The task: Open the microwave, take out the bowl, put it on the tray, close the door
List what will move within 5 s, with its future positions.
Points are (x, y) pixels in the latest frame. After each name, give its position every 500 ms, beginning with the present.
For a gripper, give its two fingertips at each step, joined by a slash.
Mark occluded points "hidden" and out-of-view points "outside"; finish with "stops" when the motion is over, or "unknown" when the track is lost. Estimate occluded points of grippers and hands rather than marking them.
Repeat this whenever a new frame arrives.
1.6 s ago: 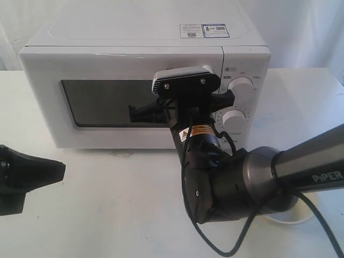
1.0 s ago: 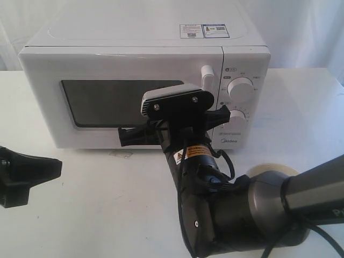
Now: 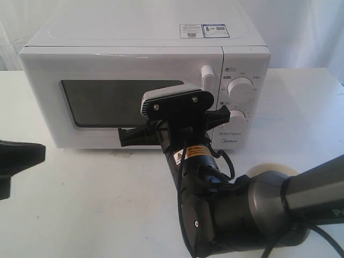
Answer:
right gripper: (170, 123)/(175, 122) (170, 123)/(175, 122) (170, 123)/(175, 122) (170, 123)/(175, 122) (170, 123)/(175, 122) (170, 123)/(175, 122) (170, 123)/(175, 122) (170, 123)/(175, 122) (170, 123)/(176, 122) (168, 107)/(171, 101) (166, 92)/(167, 79)

